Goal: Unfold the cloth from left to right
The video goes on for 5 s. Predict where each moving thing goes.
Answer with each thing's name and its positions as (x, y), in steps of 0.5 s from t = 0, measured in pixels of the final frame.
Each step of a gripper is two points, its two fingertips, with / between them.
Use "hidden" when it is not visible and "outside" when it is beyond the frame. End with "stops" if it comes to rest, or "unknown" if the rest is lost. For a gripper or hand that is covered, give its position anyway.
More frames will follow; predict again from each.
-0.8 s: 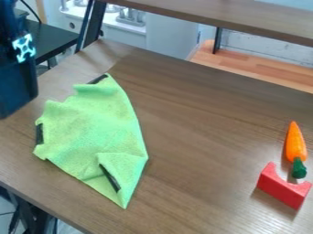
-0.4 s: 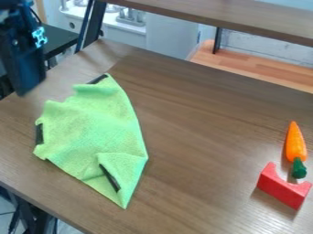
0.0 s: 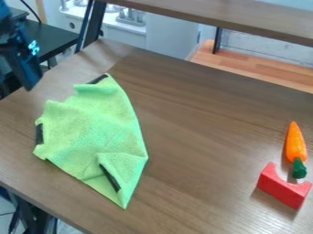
green cloth: (94, 138) (94, 138) (94, 138) (94, 138) (94, 138) (94, 138) (92, 140) (81, 141) (78, 142) stops
black robot gripper: (29, 90)/(0, 93) (32, 108)/(0, 114) (33, 124)/(0, 133) (52, 131)/(19, 138) (53, 142)/(29, 146) (48, 141)/(37, 143) (44, 128)/(36, 130) (37, 118)/(26, 122) (38, 120)/(19, 125) (37, 121)/(15, 126) (33, 121)/(20, 124)

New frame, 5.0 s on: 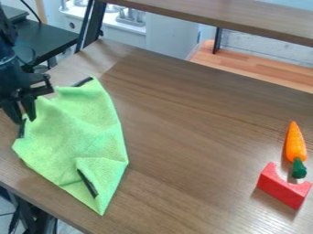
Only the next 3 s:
black robot gripper: (33, 121)/(20, 124) (40, 121)/(7, 128) (40, 127)/(3, 134) (34, 133)/(8, 137) (38, 125)/(23, 128) (55, 114)/(49, 116) (90, 106)/(85, 108)

